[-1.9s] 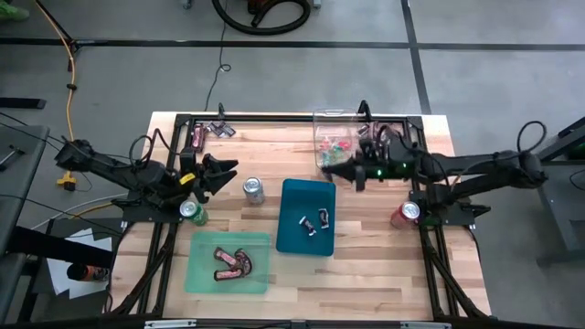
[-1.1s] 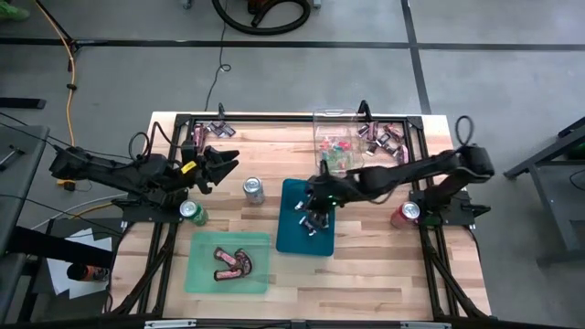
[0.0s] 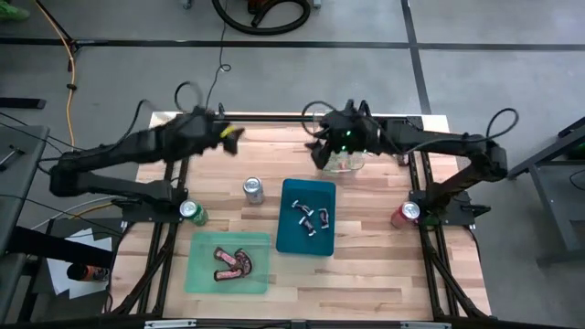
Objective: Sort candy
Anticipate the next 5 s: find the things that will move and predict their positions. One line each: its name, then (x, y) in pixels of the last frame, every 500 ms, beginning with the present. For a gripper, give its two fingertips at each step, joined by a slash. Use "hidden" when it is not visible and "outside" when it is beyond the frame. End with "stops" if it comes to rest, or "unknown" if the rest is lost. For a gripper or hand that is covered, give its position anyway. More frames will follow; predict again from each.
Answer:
small silver candy bar: hidden (227, 130) (227, 130) (227, 130) hidden (250, 120) (276, 152) (296, 186) (311, 214) stops
robot's left gripper: (230, 122)/(243, 128) (210, 124)/(225, 122) (221, 132)/(234, 128) (226, 138)/(236, 129) (231, 134)/(232, 134) (240, 126)/(240, 126) (266, 154)/(266, 154) (293, 208)/(293, 208) (303, 213)/(303, 215) (295, 189)/(298, 201) (265, 158)/(270, 168)
robot's right gripper: (305, 146)/(313, 137) (312, 148)/(320, 139) (319, 148)/(326, 138) (322, 147)/(328, 137) (326, 150)/(332, 140) (326, 150)/(332, 140) (331, 142)/(338, 133) (332, 146)/(340, 139) (334, 148)/(342, 139) (342, 146)/(351, 138) (382, 143)/(394, 142)

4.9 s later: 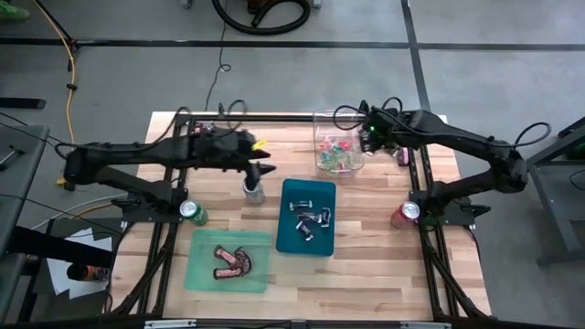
brown candy bar: (402, 154) (402, 154) (402, 154) hidden (355, 143) (340, 152) (320, 164) (306, 171) (306, 176) (306, 173) (305, 169)
robot's left gripper: (270, 156)/(275, 167) (256, 167)/(261, 176) (259, 155)/(265, 162) (259, 153)/(265, 160) (258, 148)/(264, 154) (258, 147)/(264, 153) (285, 156)/(286, 165) (305, 165)/(306, 176) (306, 181)/(303, 192) (309, 179)/(306, 189) (309, 180)/(309, 181)
robot's right gripper: (375, 140)/(388, 138) (398, 152)/(410, 153) (399, 153)/(410, 153) (402, 153)/(402, 153) (370, 137)/(370, 137) (338, 156)/(338, 155) (308, 165)/(308, 164) (304, 171)/(304, 171) (303, 174)/(303, 173) (304, 172)/(304, 172) (304, 171)/(303, 168)

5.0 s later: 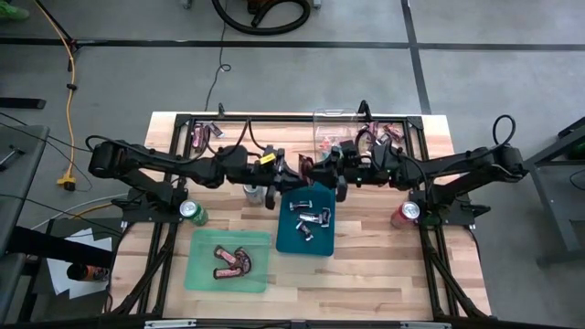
brown candy bar: (305, 169) (282, 172) (230, 249) (222, 250) stops
brown candy bar: (225, 255) (225, 255) (225, 255) (229, 267) stops
brown candy bar: (243, 260) (243, 260) (243, 260) (256, 252) (251, 257) stops
brown candy bar: (228, 272) (228, 272) (228, 272) (222, 283) stops
robot's left gripper: (309, 180)/(309, 181) (280, 183)/(280, 183) (222, 259)/(222, 260) (219, 258)/(222, 269) (244, 186)/(247, 199) (240, 153)/(245, 165) (241, 151)/(247, 162) stops
robot's right gripper: (304, 171)/(303, 168) (330, 154)/(330, 144) (336, 148)/(340, 139) (335, 149)/(339, 141) (348, 130)/(356, 128) (385, 125)/(396, 124) (381, 147)/(391, 143) (385, 149)/(393, 144) (381, 155)/(389, 149) (386, 164)/(392, 158) (385, 158)/(392, 152)

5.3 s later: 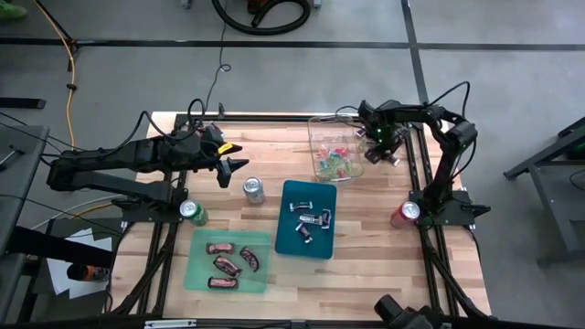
small silver candy bar: (391, 159) (388, 157) (375, 148) (335, 137) (314, 166) (311, 200) (320, 211) (318, 206) (311, 206) stops
robot's left gripper: (242, 148)/(248, 160) (242, 148)/(248, 159) (238, 135)/(243, 148) (237, 133)/(242, 146) (240, 141)/(244, 155) (250, 166)/(249, 178) (250, 157)/(252, 166) (249, 155)/(252, 164) (236, 138)/(245, 145) (196, 141)/(209, 140) (189, 145)/(201, 142)
robot's right gripper: (385, 160)/(391, 154) (388, 156)/(389, 155) (389, 138)/(389, 138) (338, 129)/(338, 129) (306, 168)/(306, 168) (316, 205)/(316, 205) (318, 207)/(318, 206) (319, 208)/(323, 202) (303, 188)/(308, 178) (305, 176)/(311, 167) (305, 177)/(312, 167)

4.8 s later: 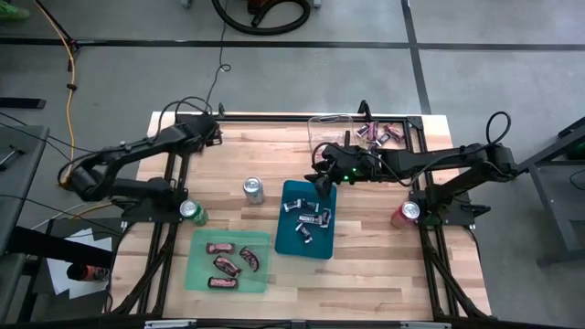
brown candy bar: hidden hidden hidden hidden (233, 154) (230, 200) (220, 246) (219, 271) (235, 266) (245, 262) (246, 262)
robot's left gripper: (191, 141)/(204, 138) (188, 147)/(201, 145) (197, 147)/(198, 147) (220, 137)/(220, 137) (233, 153)/(233, 153) (219, 207)/(219, 207) (202, 263)/(202, 263) (202, 260)/(202, 260) (215, 252)/(215, 252) (222, 258)/(222, 258) (217, 254)/(214, 263)

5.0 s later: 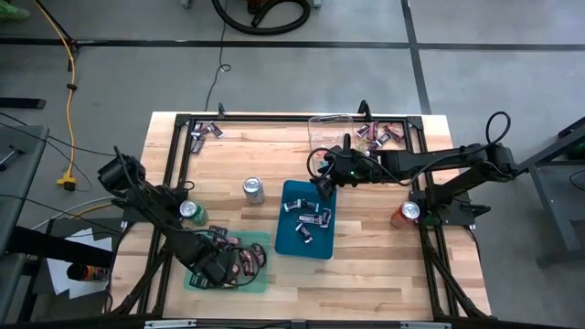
brown candy bar: (372, 132) (372, 132) (372, 132) hidden (372, 132) (372, 132) (373, 128) (347, 127) (318, 129) (305, 146) (291, 162)
robot's left gripper: (217, 254)/(214, 263) (232, 204)/(234, 218) (232, 151)/(238, 161) (245, 146)/(250, 155) (245, 137)/(250, 145) (244, 135)/(249, 141) (242, 133)/(248, 138) (242, 132)/(248, 138) (255, 150)/(256, 159) (277, 168)/(275, 178) (289, 173)/(286, 184)
robot's right gripper: (310, 180)/(318, 172) (309, 177)/(316, 168) (309, 164)/(316, 154) (312, 142)/(321, 139) (370, 101)/(382, 105) (367, 124)/(379, 125) (374, 125)/(375, 125) (357, 100)/(357, 100) (308, 127)/(308, 127) (288, 160)/(288, 160) (287, 166)/(287, 165)

